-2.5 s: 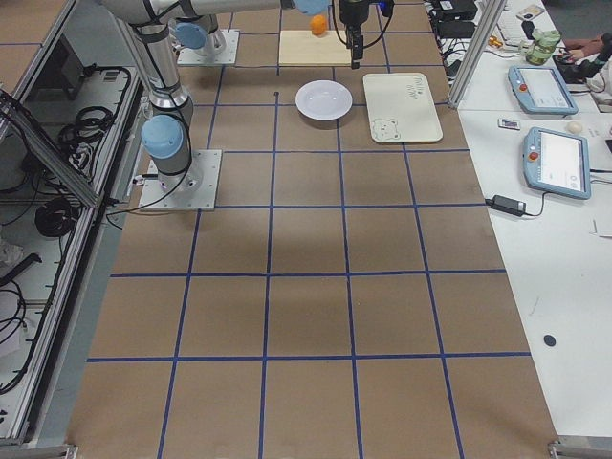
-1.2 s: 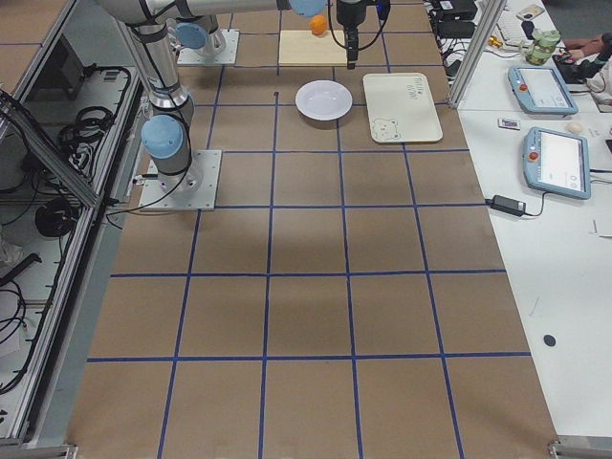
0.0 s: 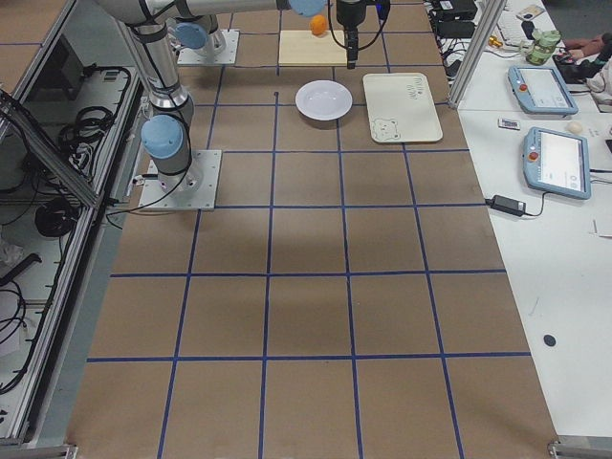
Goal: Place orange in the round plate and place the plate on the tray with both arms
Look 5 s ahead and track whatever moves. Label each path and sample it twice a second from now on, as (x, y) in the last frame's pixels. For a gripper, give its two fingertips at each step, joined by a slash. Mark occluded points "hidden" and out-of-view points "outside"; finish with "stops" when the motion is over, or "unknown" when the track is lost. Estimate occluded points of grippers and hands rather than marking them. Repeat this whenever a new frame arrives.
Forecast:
orange: (318, 25) (318, 25) (318, 25) (318, 25) (318, 25) (319, 24) (320, 23) (322, 22) (323, 33) (325, 56) (326, 76)
robot's left gripper: outside outside outside/(326, 6) (318, 1)/(323, 13) (313, 8)/(319, 20) (315, 13)/(321, 26) (315, 18)/(320, 27) (319, 16)/(323, 24) (334, 15)/(336, 23) (334, 38)/(334, 45) (324, 72)/(324, 80)

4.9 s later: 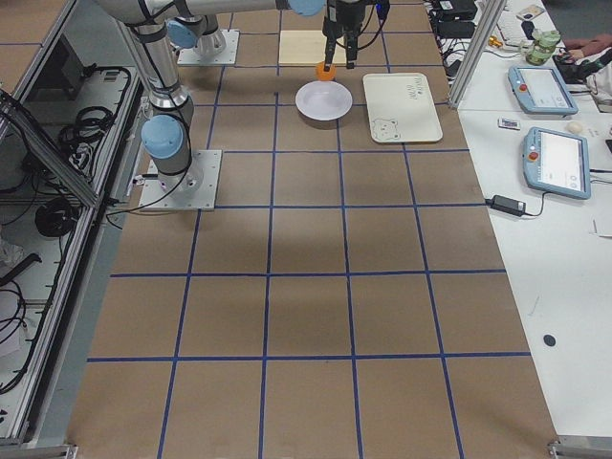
orange: (326, 72) (326, 87) (325, 102) stops
robot's left gripper: (326, 62)/(326, 70) (321, 86)/(321, 93) (330, 73)/(332, 83) (337, 26)/(338, 37) outside outside stops
robot's right gripper: (348, 48)/(351, 67) (348, 48)/(351, 67) (350, 49)/(352, 68) (348, 56)/(349, 79) (341, 87)/(340, 110) (319, 103)/(319, 125) (309, 101)/(308, 123) (311, 100)/(309, 122) (311, 97)/(310, 120) (314, 101)/(312, 121) (314, 103)/(312, 121)

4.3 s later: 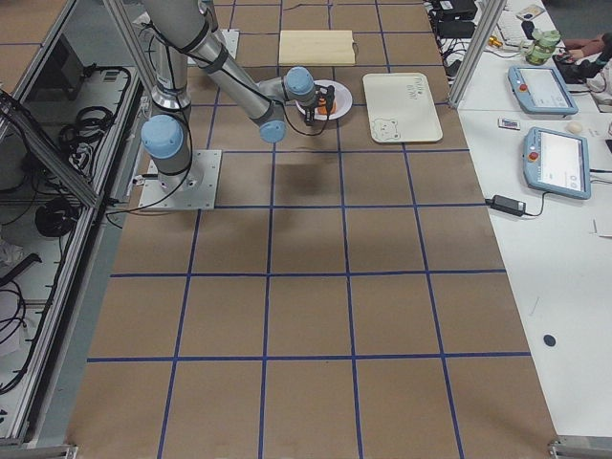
white round plate: (323, 99) (323, 99) (322, 98) (321, 98) (325, 97) (329, 97) (334, 94) (345, 92) (370, 90) (405, 95) (405, 102)
robot's right gripper: (314, 99)/(312, 120) (314, 103)/(312, 122) (314, 107)/(313, 117) (315, 112)/(314, 116) (320, 111)/(320, 112) (324, 106)/(324, 107) (328, 101)/(327, 102) (340, 93)/(340, 94) (376, 87)/(376, 89) (401, 96)/(401, 97) (400, 101)/(399, 104)

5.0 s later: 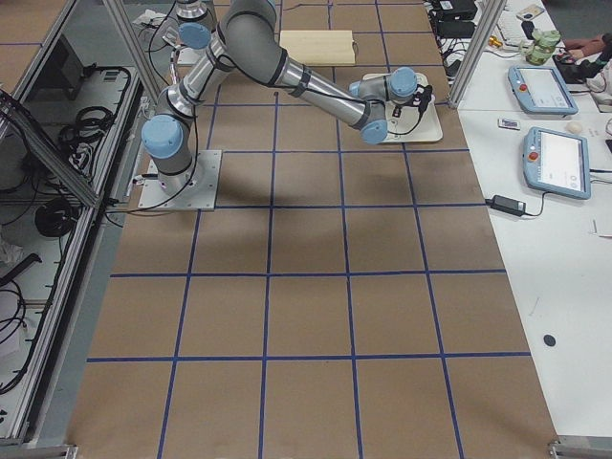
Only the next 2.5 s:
robot's right gripper: (400, 101)/(399, 104) (408, 104)/(405, 117) (411, 99)/(408, 122) (389, 76)/(387, 96) (359, 49)/(359, 67) (343, 44)/(345, 62)

